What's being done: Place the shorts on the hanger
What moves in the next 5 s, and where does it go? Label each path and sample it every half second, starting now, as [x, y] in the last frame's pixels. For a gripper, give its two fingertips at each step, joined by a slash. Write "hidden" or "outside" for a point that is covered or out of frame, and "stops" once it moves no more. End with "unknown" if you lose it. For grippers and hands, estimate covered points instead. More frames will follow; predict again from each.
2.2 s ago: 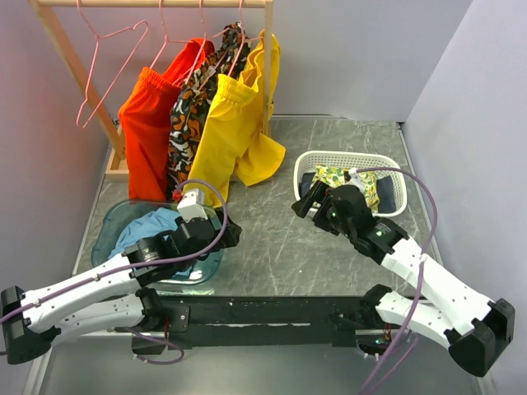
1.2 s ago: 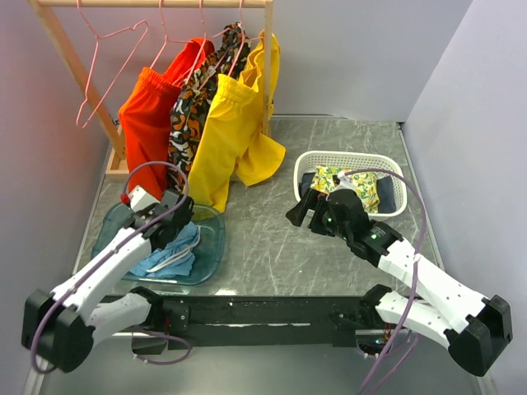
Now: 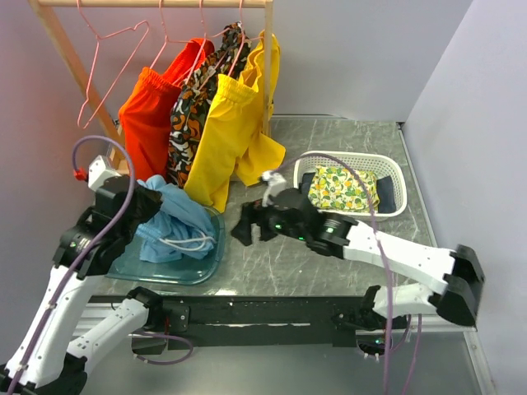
light blue shorts: [174, 221] [174, 211] [174, 201] [184, 193] [213, 188] [264, 202] [282, 238] [280, 240] [278, 243] stops
robot's left gripper: [159, 193]/[159, 193] [158, 169]/[158, 169] [158, 145]/[158, 145] [160, 134]/[160, 134] [162, 131]/[162, 131] [218, 168]/[218, 168] [235, 224]/[255, 222] [179, 158]/[205, 151] [81, 94]/[110, 71] [71, 93]/[96, 74] [88, 96]/[107, 83]
robot's right gripper: [232, 231]/[255, 222] [196, 247]/[221, 231] [191, 242]/[220, 232] [204, 223]/[220, 224] [269, 183]/[269, 183] [314, 165]/[314, 165] [322, 203]/[322, 203] [314, 206]/[314, 206] [303, 210]/[303, 210] [295, 212]/[295, 212] [292, 213]/[292, 213]

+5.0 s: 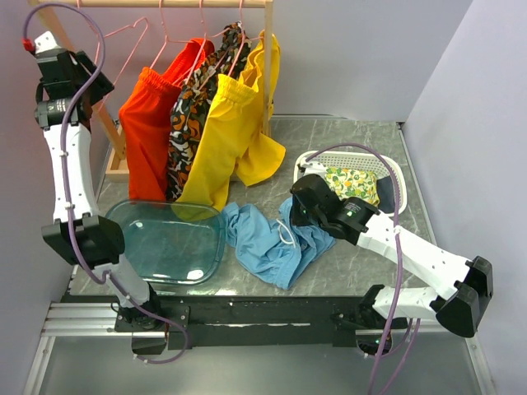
pink wire hanger: [110, 58] [100, 54] [92, 56] [90, 58] [87, 57] [82, 66] [76, 82] [133, 109] [205, 140] [234, 205] [240, 229]
robot's left gripper: [86, 95]/[106, 81] [100, 91]/[105, 88] [103, 83]/[104, 83] [107, 82]/[107, 81] [104, 84]/[104, 84] [97, 91]/[97, 91] [96, 116]/[97, 115] [105, 136]/[106, 136] [195, 164]/[195, 164] [217, 229]/[218, 229] [219, 254]/[219, 254]
robot's right gripper: [292, 213]/[292, 213] [291, 214]/[291, 214] [291, 214]/[291, 214] [291, 214]/[291, 214] [291, 214]/[291, 214] [291, 214]/[291, 214] [291, 214]/[291, 214] [293, 214]/[293, 214] [298, 212]/[298, 212] [311, 212]/[311, 212] [319, 208]/[319, 208]

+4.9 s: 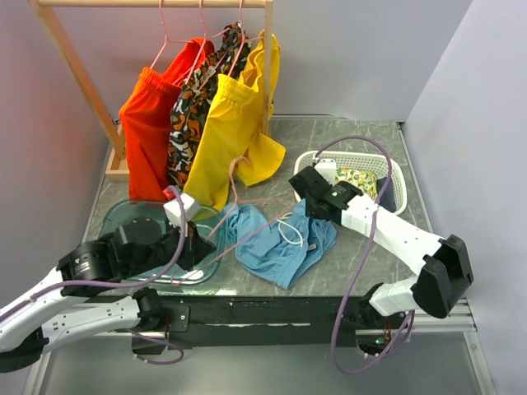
light blue shorts: [279, 243] [280, 241] [280, 239] [280, 234] [281, 234] stops
pink wire hanger: [236, 225] [255, 249] [267, 245] [268, 235] [274, 237] [281, 239] [289, 245] [307, 250] [319, 260] [323, 266] [328, 270]
robot's left gripper: [216, 247]/[216, 247] [228, 269]/[228, 269] [238, 269]/[238, 270] [250, 263]/[251, 263] [260, 268]/[261, 268] [269, 267]/[269, 267] [279, 273]/[279, 273] [289, 277]/[289, 277] [300, 276]/[303, 279] [284, 261]/[302, 275] [276, 270]/[293, 277]
robot's right gripper: [319, 209]/[319, 209] [319, 205]/[319, 205] [321, 203]/[321, 203] [304, 197]/[304, 197] [289, 199]/[309, 199] [325, 189]/[345, 200] [318, 194]/[333, 207] [328, 212]/[336, 219] [329, 217]/[331, 219] stops

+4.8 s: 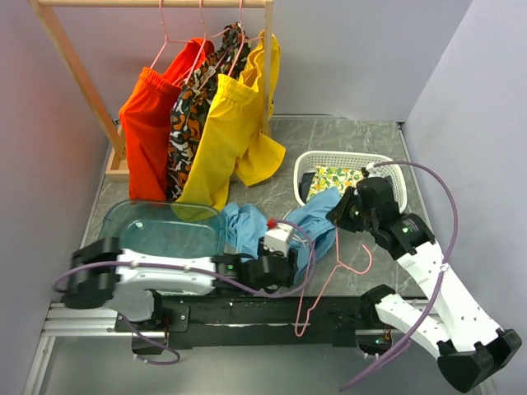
light blue shorts: [284, 234] [285, 233] [287, 231] [297, 225] [306, 221] [304, 224] [303, 225] [302, 228] [299, 231] stops
pink wire hanger: [328, 270] [328, 271] [327, 261] [328, 232] [329, 217] [333, 217] [329, 219] [320, 222] [314, 225] stops
robot's left gripper: [279, 260]/[296, 268] [276, 274]/[296, 284] [285, 277]/[285, 277] [284, 273]/[284, 273] [278, 273]/[278, 273] [275, 275]/[275, 275] [276, 274]/[276, 274] [285, 248]/[288, 249] [249, 235]/[277, 245] [256, 261]/[284, 280] [274, 257]/[293, 270]
robot's right gripper: [329, 216]/[331, 217] [335, 217]/[337, 218] [336, 215]/[338, 217] [348, 185]/[351, 187] [356, 168]/[358, 170] [359, 171]/[362, 174] [363, 173]/[366, 176] [340, 171]/[342, 174] [334, 185]/[336, 187] [331, 187]/[333, 189] [330, 187]/[332, 189]

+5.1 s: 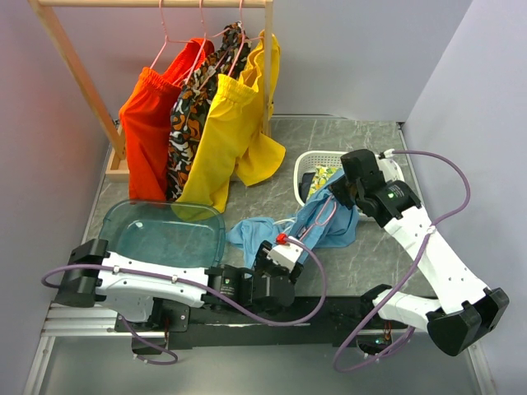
light blue shorts: [296, 229] [296, 229] [297, 226] [302, 221] [285, 203] [236, 183] [199, 170] [149, 158] [83, 153] [41, 184] [47, 173]
pink wire hanger: [312, 225] [313, 224] [309, 222] [306, 206] [278, 166] [225, 132] [162, 118] [91, 98] [25, 91] hidden [26, 103]
robot's left gripper: [275, 256]/[293, 268] [274, 256]/[295, 273] [284, 258]/[285, 259] [281, 248]/[283, 250] [246, 214]/[247, 215] [198, 195]/[200, 196] [143, 192]/[144, 194] [95, 180]/[96, 181] [50, 183]/[52, 183] outside [25, 184]/[28, 184]
robot's right gripper: [331, 187]/[333, 189] [331, 187]/[333, 189] [331, 184]/[334, 188] [331, 169]/[353, 190] [368, 154]/[387, 179] [342, 128]/[363, 148] [290, 111]/[312, 125] [205, 169]/[230, 166] [100, 163]/[129, 153] [131, 197]/[161, 187] [159, 193]/[190, 184]

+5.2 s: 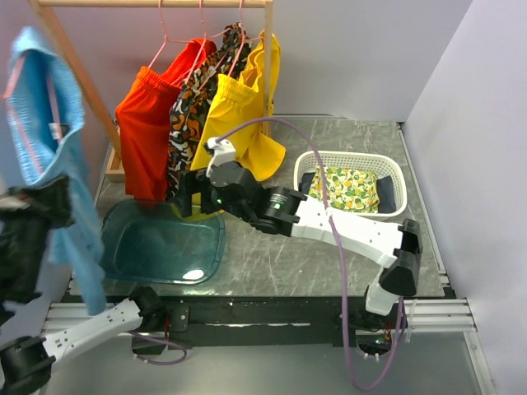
light blue shorts: [57, 161] [108, 148] [110, 144] [107, 140] [120, 129] [135, 122] [148, 127] [132, 134] [124, 134] [119, 132] [137, 142]
pink wire hanger: [26, 103] [68, 83] [58, 75] [70, 65] [92, 52] [119, 48] [130, 63] [107, 70] [94, 61] [83, 56] [120, 63]
robot's left gripper: [65, 173]/[67, 173] [95, 151]/[98, 151] [83, 148]/[86, 147] [94, 139]/[97, 139] [95, 125]/[98, 125] [113, 114]/[116, 113] [135, 128]/[138, 128] [116, 121]/[118, 121] [112, 113]/[114, 112] [102, 115]/[104, 114] [125, 109]/[127, 109]
robot's right gripper: [174, 199]/[204, 190] [202, 196]/[233, 187] [205, 197]/[236, 189] [205, 199]/[235, 191] [205, 202]/[235, 193] [207, 204]/[237, 194] [209, 207]/[239, 196] stops

